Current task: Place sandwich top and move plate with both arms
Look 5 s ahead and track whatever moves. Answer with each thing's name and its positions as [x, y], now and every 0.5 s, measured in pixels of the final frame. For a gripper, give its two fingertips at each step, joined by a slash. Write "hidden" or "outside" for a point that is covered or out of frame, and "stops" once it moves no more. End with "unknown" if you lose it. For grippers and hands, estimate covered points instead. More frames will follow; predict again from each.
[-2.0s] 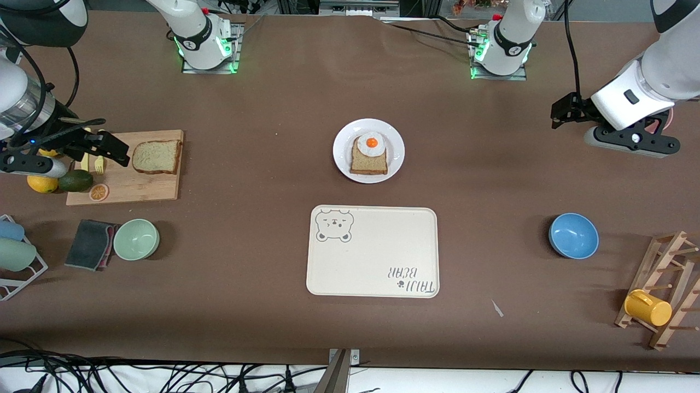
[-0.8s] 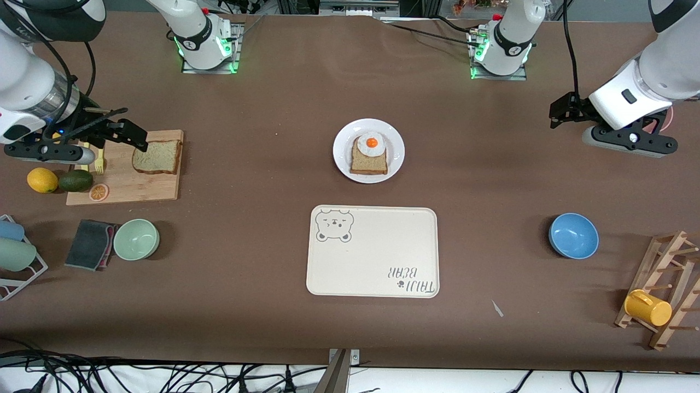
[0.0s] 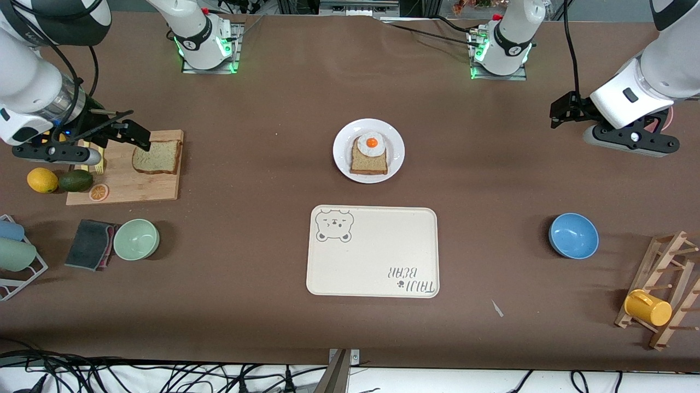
robot's right gripper: [108, 144]/[147, 147] [122, 147]/[159, 150] [141, 155]/[176, 156] [152, 152]/[185, 152] [156, 156]/[185, 157] [160, 152]/[185, 159] [165, 155]/[178, 159] [173, 157]/[175, 157] [178, 158]/[180, 158] [219, 135]/[220, 135] [299, 122]/[301, 123]

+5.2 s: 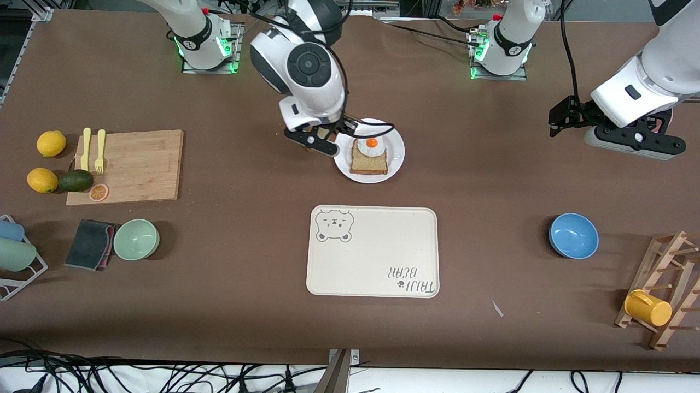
robot's left gripper: [553, 132]/[597, 141] [554, 132]/[598, 141] [554, 132]/[598, 141] [554, 132]/[598, 141] [554, 132]/[599, 141] [554, 132]/[599, 141] [555, 131]/[600, 140] [546, 136]/[590, 146] [512, 156]/[549, 165] [500, 166]/[534, 175] [448, 171]/[476, 179]
robot's right gripper: [335, 129]/[336, 130] [374, 128]/[376, 129] [367, 134]/[368, 135] [372, 139]/[373, 140] [370, 140]/[378, 145] [353, 144]/[375, 158] [282, 156]/[314, 165] [178, 147]/[213, 151] [101, 133]/[138, 138] [77, 141]/[117, 145] [72, 143]/[113, 147]

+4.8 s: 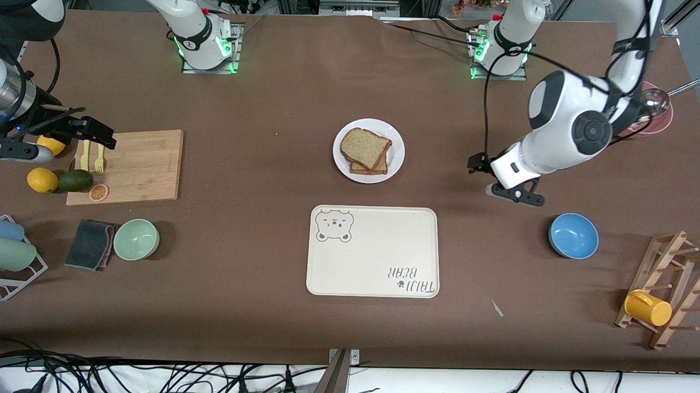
robot's left gripper: [470, 170]/[500, 178] [413, 166]/[438, 173] [397, 163]/[418, 167] [398, 162]/[414, 164] [397, 156]/[410, 158] [396, 154]/[409, 157] [393, 151]/[404, 153] [389, 149]/[400, 151] stops
robot's right gripper: [72, 141]/[113, 146] [75, 146]/[116, 150] [85, 153]/[124, 157] [80, 156]/[119, 161] [71, 146]/[114, 150] [70, 145]/[112, 148] [76, 142]/[118, 145] [77, 141]/[119, 143] stops

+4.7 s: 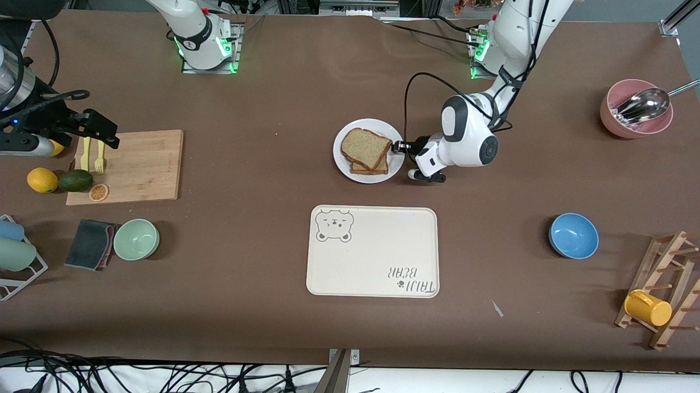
plain bread slice: [365, 148] [365, 148] [365, 149] [364, 151] [362, 153] [357, 164] [355, 172] [358, 182] [365, 210] [368, 239] [365, 248]
white round plate: [369, 151] [369, 151] [369, 151] [367, 153] [366, 156] [362, 166] [361, 173] [363, 183] [369, 210] [373, 238] [371, 246]
sandwich base bread slice: [369, 157] [369, 157] [369, 157] [368, 160] [367, 162] [363, 172] [362, 180] [365, 191] [372, 218] [376, 247] [375, 255]
robot's left gripper: [392, 148]/[398, 149] [392, 148]/[395, 148] [392, 148]/[395, 148] [393, 150]/[395, 151] [390, 151]/[392, 152] [385, 159]/[386, 159] [382, 163]/[384, 164] [389, 175]/[390, 176] [392, 199]/[394, 199] [398, 227]/[399, 226] [390, 230]/[391, 230]
robot's right gripper: [72, 143]/[116, 145] [84, 142]/[127, 142] [84, 140]/[128, 140] [84, 140]/[128, 140] [94, 138]/[138, 137] [95, 138]/[139, 137] [95, 138]/[139, 137] [95, 139]/[140, 137] [93, 138]/[138, 138] [83, 138]/[128, 138] [77, 137]/[119, 143]

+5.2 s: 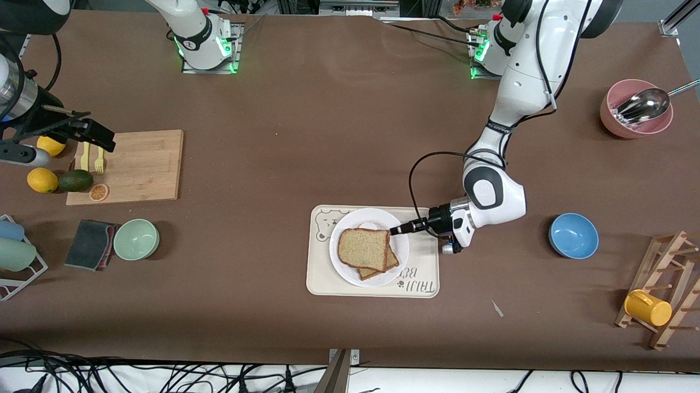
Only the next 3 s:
robot's left gripper: [391, 232]/[392, 231] [392, 232]/[395, 232] [401, 229]/[409, 228] [420, 210]/[435, 216] [449, 184]/[471, 195] [486, 149]/[515, 162] [529, 129]/[565, 142]

